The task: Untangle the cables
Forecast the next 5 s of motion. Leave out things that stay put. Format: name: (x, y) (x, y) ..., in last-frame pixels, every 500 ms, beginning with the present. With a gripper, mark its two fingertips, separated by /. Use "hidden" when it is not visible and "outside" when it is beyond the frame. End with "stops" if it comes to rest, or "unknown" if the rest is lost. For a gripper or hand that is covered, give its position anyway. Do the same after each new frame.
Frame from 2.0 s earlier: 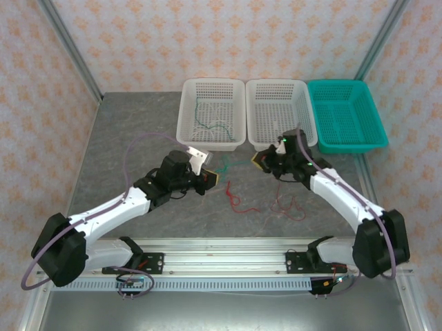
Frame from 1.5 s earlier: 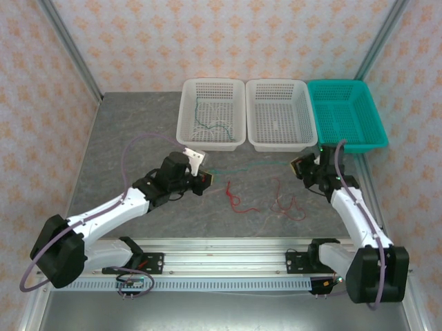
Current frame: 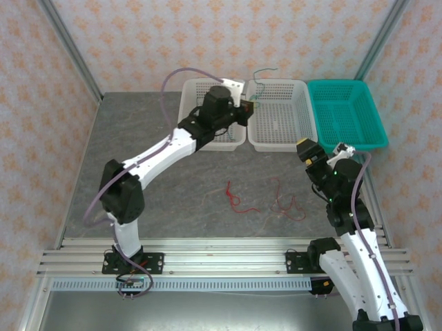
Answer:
green cable: (258, 83) (264, 101) (270, 119) (271, 124) stops
green cable: (209, 123) (209, 123) (209, 123) (209, 123) (207, 122) (210, 101) (253, 106) (275, 118) (279, 118) stops
robot's left gripper: (252, 103)/(252, 103) (266, 113)/(283, 117) (184, 103)/(212, 110) (158, 154)/(185, 162) (159, 159)/(186, 166) (159, 157)/(186, 164) (162, 157)/(188, 164) (162, 156)/(188, 163) (191, 170)/(212, 172) (215, 186)/(231, 184) (226, 185)/(229, 184)
robot's right gripper: (301, 141)/(307, 154) (305, 147)/(312, 160) (250, 114)/(264, 117) (214, 127)/(228, 121) (219, 130)/(219, 129) (216, 117)/(217, 116) (244, 84)/(244, 84) (276, 120)/(282, 119) (274, 131)/(287, 133) (254, 196)/(266, 199) (245, 206)/(262, 208)

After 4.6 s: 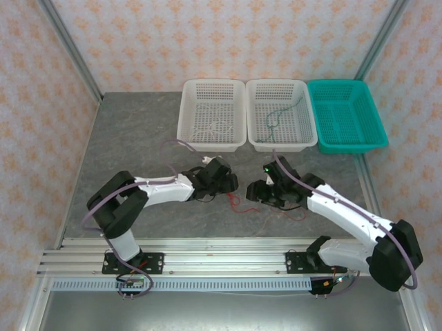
bright red cable: (237, 201) (237, 201) (236, 198) (243, 181) (250, 160) (254, 129) (326, 87) (341, 111) (340, 119) stops
robot's left gripper: (220, 184)/(234, 182) (226, 185)/(229, 184) (225, 181)/(225, 181) (219, 173)/(220, 173) (221, 174)/(233, 177) (232, 167)/(248, 169) (206, 145)/(223, 156) (193, 155)/(213, 165) (209, 161)/(229, 169) (217, 159)/(236, 166) (216, 157)/(235, 165)
robot's right gripper: (249, 195)/(262, 199) (246, 209)/(262, 210) (260, 210)/(261, 210) (283, 179)/(283, 180) (283, 172)/(284, 172) (284, 152)/(285, 152) (344, 110)/(344, 110) (346, 119)/(349, 132) (316, 134)/(325, 147) (291, 197)/(306, 205) (297, 202)/(297, 202)

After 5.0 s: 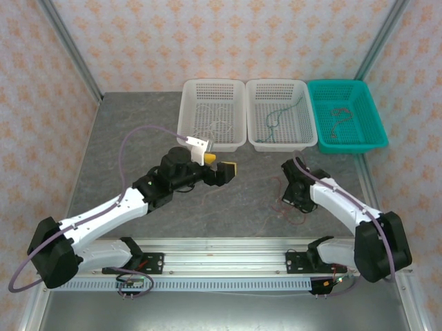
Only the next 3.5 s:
thin dark red cable: (287, 205) (304, 179) (321, 153) (338, 127) hidden (343, 130) stops
robot's left gripper: (216, 157)/(235, 165) (216, 157)/(235, 165) (221, 156)/(240, 166) (212, 157)/(232, 166) (166, 152)/(194, 155) (122, 165)/(149, 160) (123, 164)/(148, 158) (132, 157)/(156, 154)
robot's right gripper: (297, 202)/(297, 203) (319, 138)/(319, 138) (361, 87)/(361, 87) (355, 96)/(356, 97) (339, 114)/(349, 127) (327, 158)/(344, 170) (306, 155)/(328, 164) (302, 151)/(324, 157)

